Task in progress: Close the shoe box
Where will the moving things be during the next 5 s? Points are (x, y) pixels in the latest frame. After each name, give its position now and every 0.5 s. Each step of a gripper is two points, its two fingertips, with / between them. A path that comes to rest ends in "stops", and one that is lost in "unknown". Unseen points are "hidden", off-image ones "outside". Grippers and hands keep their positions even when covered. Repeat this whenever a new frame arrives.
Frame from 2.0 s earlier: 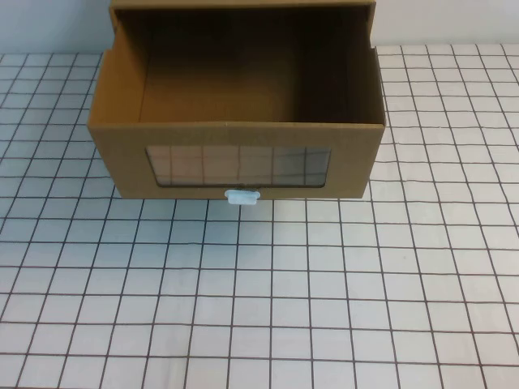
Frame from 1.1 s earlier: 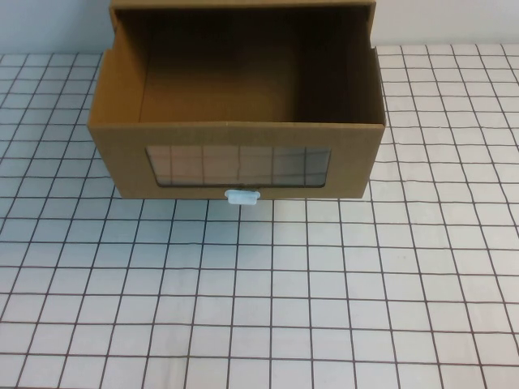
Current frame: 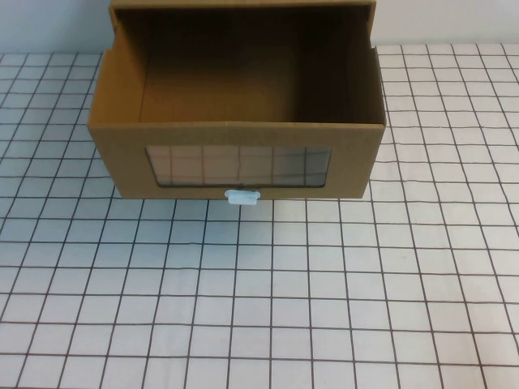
brown cardboard shoe box drawer: (236, 107) (236, 107) (236, 107) (236, 107) (236, 107) (238, 109) (240, 112) (242, 116) (239, 102) (238, 98) (238, 95)
robot's right gripper: outside outside outside outside outside outside (311, 128)/(311, 128) (237, 182)/(237, 182) (207, 126)/(207, 126) (205, 106)/(205, 106) (153, 144)/(153, 144)

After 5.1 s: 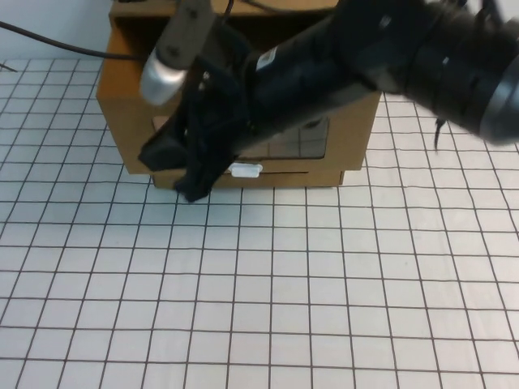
brown cardboard shoe box drawer: (238, 95) (240, 84) (243, 76) (244, 76) (245, 75) (244, 72) (243, 72) (244, 71) (244, 68) (244, 64) (243, 58)
robot's right gripper: (136, 154)/(136, 154) (141, 165)/(141, 165) (159, 98)/(159, 98) (145, 71)/(145, 71) (160, 64)/(160, 64) (231, 57)/(231, 57) (227, 55)/(227, 55) (182, 45)/(182, 45) (197, 31)/(197, 31) (209, 26)/(209, 26) outside

